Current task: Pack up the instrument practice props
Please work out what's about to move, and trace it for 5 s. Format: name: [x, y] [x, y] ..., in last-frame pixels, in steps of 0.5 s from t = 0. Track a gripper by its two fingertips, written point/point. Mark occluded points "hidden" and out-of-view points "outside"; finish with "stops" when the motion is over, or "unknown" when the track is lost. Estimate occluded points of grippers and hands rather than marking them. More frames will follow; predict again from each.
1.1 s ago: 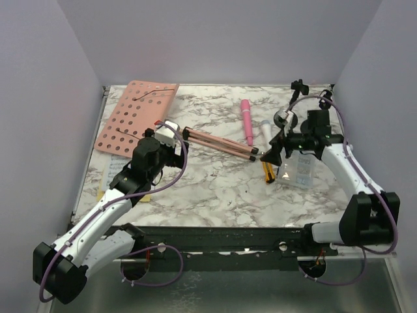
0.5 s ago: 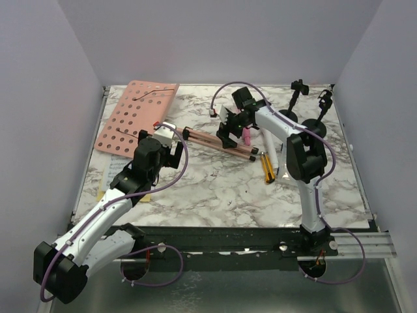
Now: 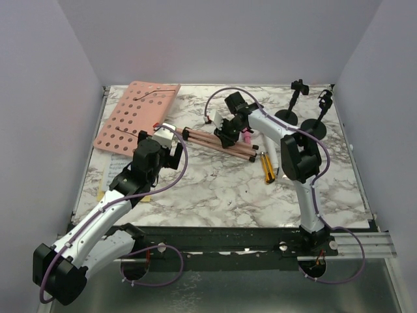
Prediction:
pink toy microphone: [247, 122] [251, 118] [250, 115] [246, 112] [246, 112] [246, 112] [246, 112] [246, 111] [249, 110] [260, 107] [256, 110]
robot's left gripper: [152, 142]/[176, 150] [151, 142]/[175, 150] [151, 142]/[175, 150] [150, 142]/[174, 151] [155, 141]/[179, 150] [167, 142]/[189, 148] [163, 146]/[186, 153] [158, 153]/[182, 160] [155, 152]/[179, 158] stops
robot's right gripper: [223, 147]/[224, 142] [226, 134]/[226, 132] [224, 113]/[224, 110] [223, 104]/[227, 84] [231, 111]/[244, 89] [269, 126]/[285, 106] [250, 135]/[264, 124] [244, 118]/[256, 111] [249, 116]/[252, 114] [259, 112]/[264, 109] [254, 113]/[260, 112]

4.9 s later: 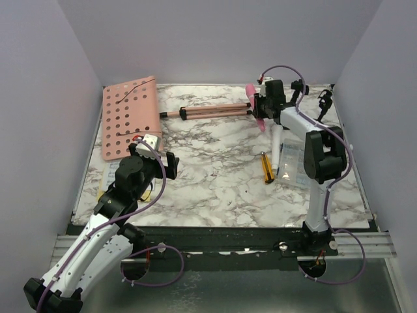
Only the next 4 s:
pink toy microphone: [255, 108] [262, 130] [266, 138] stops
robot's left gripper: [154, 151]/[178, 158] [153, 151]/[177, 158] [153, 151]/[176, 157] [153, 152]/[177, 158] [153, 153]/[177, 158] [153, 153]/[177, 159] [156, 151]/[179, 155] [162, 139]/[183, 144] [164, 140]/[185, 145]
robot's right gripper: [254, 113]/[260, 112] [260, 137]/[266, 137] [259, 135]/[276, 132] [282, 120]/[304, 113] [296, 122]/[317, 121] [291, 131]/[311, 128] [291, 132]/[310, 129] [296, 118]/[316, 113] [294, 119]/[312, 114]

